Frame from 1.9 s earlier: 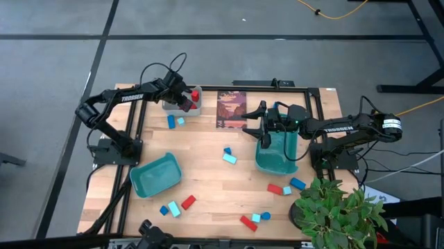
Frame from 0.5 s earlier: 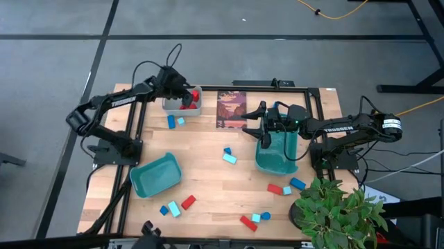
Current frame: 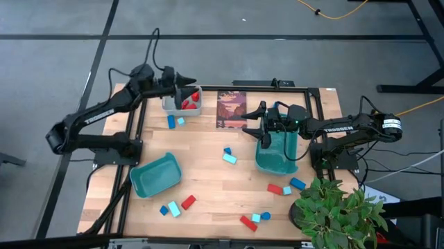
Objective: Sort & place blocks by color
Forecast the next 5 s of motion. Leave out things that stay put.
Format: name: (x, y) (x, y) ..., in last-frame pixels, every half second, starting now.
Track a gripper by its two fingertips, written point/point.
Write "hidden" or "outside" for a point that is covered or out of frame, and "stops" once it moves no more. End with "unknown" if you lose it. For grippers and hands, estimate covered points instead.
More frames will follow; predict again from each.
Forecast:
robot's left gripper: (196, 81)/(199, 89) (197, 96)/(197, 106) (198, 128)/(195, 138) (198, 126)/(196, 136) (202, 141)/(199, 151) (201, 164)/(203, 173) (196, 190)/(202, 198) (188, 197)/(194, 205) (186, 199)/(193, 207) stops

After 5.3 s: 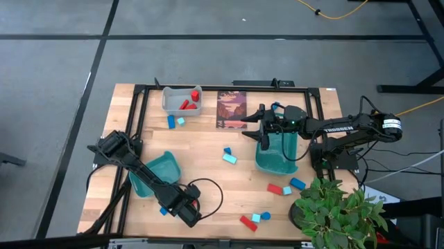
red rectangular block: (191, 203) (207, 198) (216, 188) (214, 170) (210, 151) (212, 129) (212, 127) (206, 100) (186, 74) (179, 80) hidden
robot's left gripper: (186, 202)/(189, 207) (199, 201)/(201, 207) (220, 186)/(220, 193) (220, 171)/(219, 178) (214, 150)/(212, 156) (215, 126)/(214, 133) (215, 125)/(214, 131) (209, 97)/(212, 102) (183, 72)/(187, 75) (174, 85)/(178, 88) (174, 99)/(178, 102)

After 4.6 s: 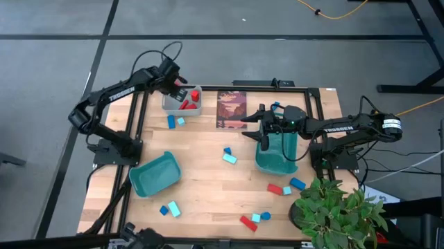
red rectangular block: (178, 82) hidden (177, 106) (178, 107) stops
robot's left gripper: (172, 89)/(177, 92) (174, 100)/(178, 103) (175, 104)/(179, 106) (178, 106)/(182, 109) (177, 106)/(182, 109) (176, 105)/(183, 110) (176, 105)/(183, 110) (175, 103)/(183, 108) (176, 89)/(184, 94) (182, 73)/(190, 78) (207, 93)/(210, 102)

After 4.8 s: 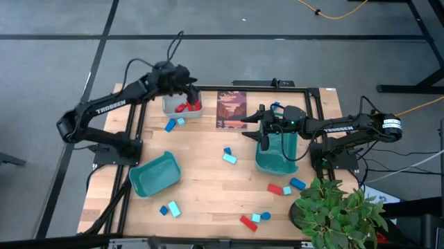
robot's left gripper: (197, 80)/(203, 87) (206, 115)/(206, 126) (203, 131)/(199, 144) (203, 129)/(202, 136) (203, 126)/(203, 126) stops
robot's right gripper: (241, 133)/(241, 121) (241, 133)/(241, 121) (241, 133)/(241, 121) (241, 133)/(241, 121) (241, 133)/(241, 121) (241, 133)/(241, 121) (241, 133)/(240, 120) (243, 133)/(242, 119) (248, 157)/(244, 144) (271, 197)/(266, 185) (273, 203)/(271, 190)

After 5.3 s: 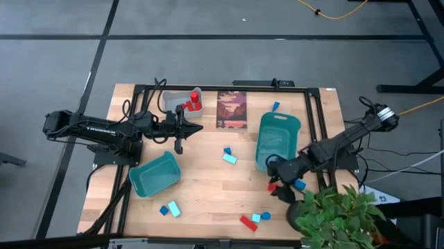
teal plastic bin: (277, 143) (277, 142) (280, 138) (282, 140) (283, 140) (284, 139) (284, 140) (285, 136) (287, 131) (288, 127) (288, 126)
robot's right gripper: (272, 196)/(271, 184) (273, 202)/(272, 190) (273, 199)/(272, 187) (271, 200)/(270, 188) (270, 197)/(268, 185) (256, 208)/(250, 195) (266, 208)/(264, 197) (270, 202)/(269, 191) (275, 192)/(275, 181) (274, 187)/(275, 176) (274, 193)/(275, 181)

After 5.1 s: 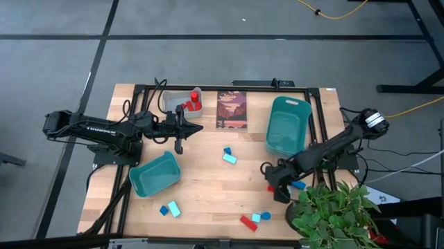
red rectangular block: (275, 189) (275, 189) hidden hidden hidden (264, 178) (241, 166) (232, 146) (227, 133) (223, 136) (221, 133)
robot's left gripper: (203, 127)/(203, 127) (203, 127)/(203, 127) (203, 127)/(203, 127) (203, 127)/(203, 127) (203, 127)/(203, 127) (203, 127)/(203, 127) (203, 128)/(203, 128) (203, 128)/(203, 128) (204, 129)/(204, 129) (208, 128)/(208, 131) (219, 128)/(218, 138)
robot's right gripper: (274, 193)/(276, 181) (273, 195)/(274, 184) (273, 196)/(275, 184) (273, 192)/(275, 183) (273, 190)/(274, 183) (267, 184)/(267, 177) (239, 172)/(238, 165) (227, 142)/(227, 134) (227, 139)/(227, 132) (223, 140)/(222, 133) (220, 138)/(220, 131)

